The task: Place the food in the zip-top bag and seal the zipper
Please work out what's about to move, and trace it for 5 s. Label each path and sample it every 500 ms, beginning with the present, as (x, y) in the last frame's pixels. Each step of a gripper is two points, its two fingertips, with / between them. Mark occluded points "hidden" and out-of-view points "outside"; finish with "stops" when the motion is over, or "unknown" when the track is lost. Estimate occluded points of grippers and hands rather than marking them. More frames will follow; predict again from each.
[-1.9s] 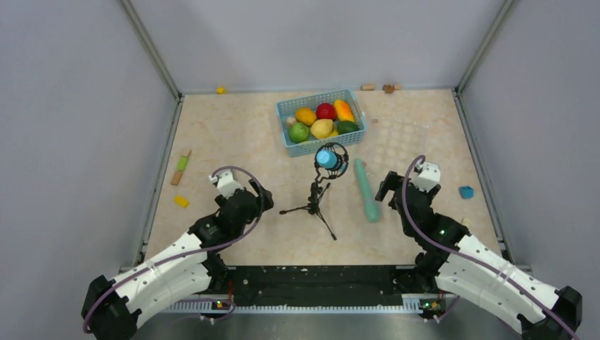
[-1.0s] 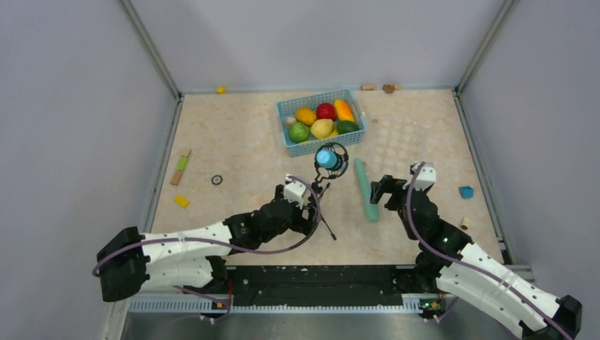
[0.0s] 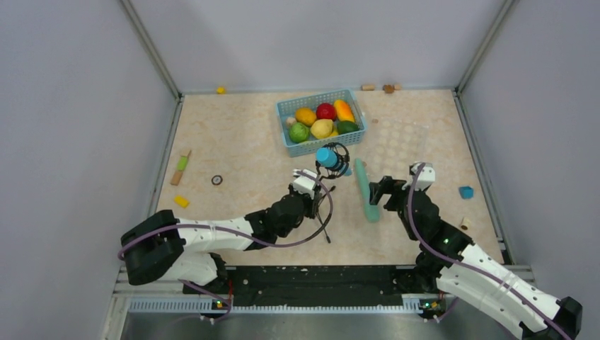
blue microphone on black tripod: (320, 187) (287, 180) (252, 161) (224, 129) (207, 105) (201, 104) (203, 117) stops
robot's left gripper: (315, 190)/(321, 193) (288, 189)/(294, 189) (243, 171)/(249, 168) (209, 129)/(215, 126) (195, 104)/(200, 101) (192, 104)/(197, 102) (194, 121)/(209, 114) (192, 126)/(213, 114) (204, 136)/(222, 119) (232, 150)/(250, 133) (267, 135)/(285, 127)

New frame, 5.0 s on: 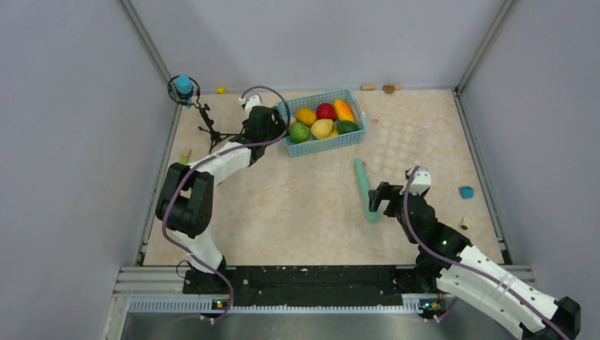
light blue plastic basket: (322, 123) (320, 124) (303, 136) (296, 163) (294, 179) (294, 185) stops
pale yellow pear: (322, 129) (320, 129) (306, 140) (296, 171) (292, 189) (292, 195) stops
red pomegranate: (325, 112) (324, 113) (304, 122) (299, 151) (298, 168) (300, 174) stops
orange papaya: (344, 112) (343, 113) (325, 122) (319, 149) (319, 166) (320, 173) stops
dark green avocado: (347, 127) (345, 129) (330, 138) (324, 167) (323, 186) (323, 195) stops
round light green fruit: (299, 132) (296, 133) (282, 146) (274, 177) (269, 197) (266, 200) stops
yellow banana: (324, 136) (322, 138) (308, 149) (300, 180) (295, 199) (293, 206) stops
golden yellow lemon: (306, 116) (304, 117) (287, 129) (279, 158) (278, 173) (278, 177) stops
small beige garlic bulb: (291, 121) (289, 122) hidden hidden hidden (262, 186) hidden hidden hidden hidden hidden
robot's left gripper: (268, 134)/(285, 126) (277, 136)/(284, 133) (265, 151)/(267, 150) (256, 186)/(258, 185) (252, 201)/(255, 200) (234, 203)/(258, 196) (246, 170)/(271, 163) (247, 173)/(272, 168) (242, 172)/(267, 165) stops
robot's right gripper: (370, 190)/(397, 192) (371, 190)/(398, 192) (372, 191)/(398, 193) (372, 191)/(398, 193) (371, 192)/(397, 194) (370, 192)/(397, 194) (360, 151)/(388, 155) (347, 134)/(370, 136) (352, 133)/(370, 136) (361, 134)/(374, 136) (377, 136)/(379, 136)

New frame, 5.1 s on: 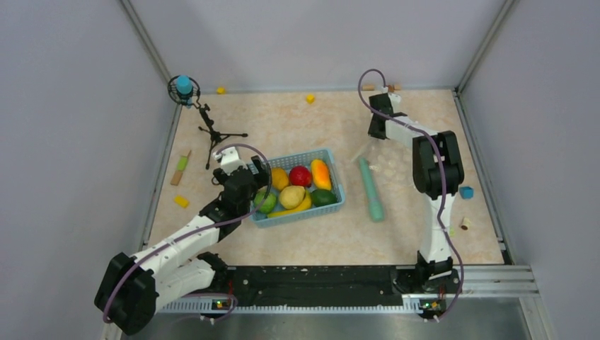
clear zip-top bag: (393, 150) (399, 151) (389, 155) (368, 184) (362, 198) (362, 201) (363, 202) (363, 203) (363, 206) (362, 203) (361, 198)
long teal cylinder: (371, 189) (376, 189) (386, 193) (390, 194) (385, 194) (383, 194) stops
robot's left gripper: (239, 173)/(264, 165) (247, 173)/(271, 167) (270, 172)/(291, 172) (298, 181)/(314, 185) (317, 185)/(328, 189) (327, 177)/(333, 179) (332, 178)/(336, 179) (336, 180)/(336, 180) (331, 183)/(331, 183) (326, 183)/(326, 183) (323, 182)/(323, 182)
robot's right gripper: (378, 135)/(378, 135) (387, 124)/(387, 124) (384, 123)/(384, 123) (349, 177)/(349, 177) (338, 192)/(338, 192) (338, 194)/(338, 194) (337, 194)/(337, 194) (338, 194)/(343, 192) (336, 194)/(349, 190) (337, 195)/(352, 190) (349, 194)/(363, 192)

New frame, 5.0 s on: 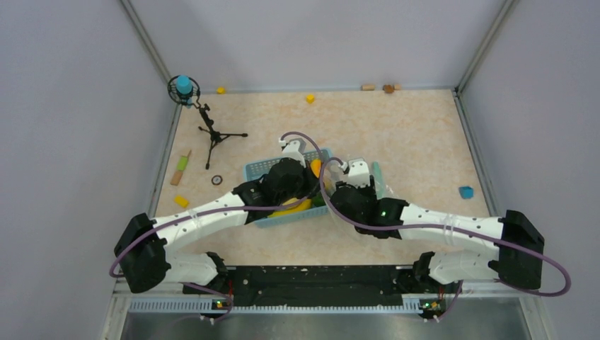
clear zip-top bag: (361, 198) (359, 188) (362, 186) (362, 184) (360, 185) (362, 185) (363, 184) (367, 185) (370, 186) stops
long teal cylinder: (381, 193) hidden hidden hidden (373, 195) (367, 195) (357, 193) (350, 193) stops
robot's left gripper: (323, 183)/(323, 183) (323, 180)/(323, 180) (323, 177)/(337, 179) (327, 185)/(344, 188) (336, 186)/(338, 186) (339, 187)/(339, 187) (322, 174)/(322, 174) (329, 182)/(342, 185) (323, 186)/(341, 194) (287, 183)/(311, 185) (280, 196)/(305, 197)
robot's right gripper: (347, 195)/(362, 192) (371, 185)/(371, 185) (375, 180)/(375, 180) (365, 183)/(365, 183) (359, 179)/(359, 179) (362, 169)/(368, 169) (383, 171)/(383, 171) (374, 177)/(374, 177) (369, 177)/(369, 177) stops

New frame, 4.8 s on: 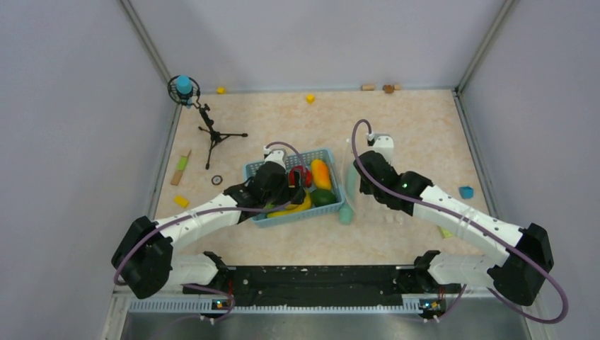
clear zip-top bag: (373, 185) (372, 185) (372, 185) (372, 185) (371, 185) (369, 186) (367, 186) (366, 192) (367, 198) (370, 198) (366, 194)
pale yellow pear: hidden hidden hidden hidden (319, 179) (329, 181) (340, 181) (341, 179) (342, 183) (344, 185) (356, 198)
long teal cylinder: (350, 193) (350, 193) (350, 193) (351, 193) (357, 193) (363, 194) (369, 194) stops
robot's left gripper: (280, 192)/(304, 193) (281, 198)/(305, 200) (286, 192)/(306, 195) (289, 190)/(309, 193) (301, 176)/(317, 183) (325, 180)/(336, 190) (335, 177)/(343, 187) (335, 177)/(346, 185) (328, 180)/(342, 188) (334, 188)/(346, 199) (329, 185)/(344, 201)
robot's right gripper: (367, 178)/(367, 178) (364, 178)/(364, 178) (363, 180)/(363, 180) (364, 180)/(364, 180) (364, 179)/(364, 179) (360, 179)/(360, 179) (356, 180)/(356, 180) stops

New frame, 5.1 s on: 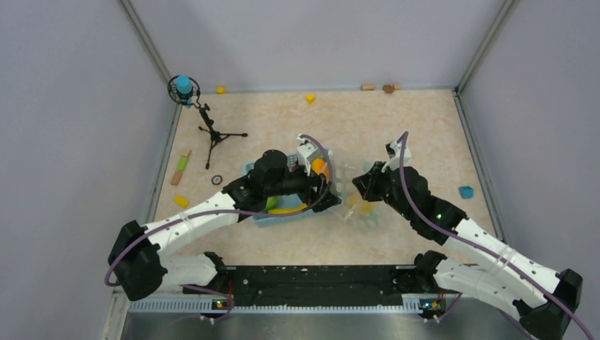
pale yellow pear: (361, 204) (378, 204) (383, 205) (383, 205) (383, 205) (383, 205) (382, 206) (380, 209) (378, 210) (380, 211) (387, 210)
red pomegranate: (302, 173) (303, 175) (303, 175) (305, 174) (306, 174) (307, 169) (322, 174) (344, 183) (356, 194) (361, 196) (370, 192)
long teal cylinder: (370, 193) (372, 194) (373, 195) (373, 195) (372, 194) (370, 194) (367, 194) (362, 194) (358, 194) stops
robot's left gripper: (326, 183)/(341, 200) (295, 174)/(317, 183) (281, 177)/(303, 173) (292, 178)/(312, 170) (295, 176)/(313, 167) (298, 177)/(313, 169) (311, 166)/(324, 169) (340, 179)/(346, 192) (342, 180)/(354, 192) (338, 177)/(353, 192) (300, 163)/(323, 168)
robot's right gripper: (354, 178)/(354, 178) (363, 178)/(363, 178) (372, 177)/(372, 177) (374, 175)/(374, 175) (374, 175)/(374, 175) (375, 175)/(375, 175) (373, 176)/(373, 176) (367, 180)/(367, 180) (364, 181)/(364, 181) (364, 182)/(364, 182) (373, 178)/(373, 178)

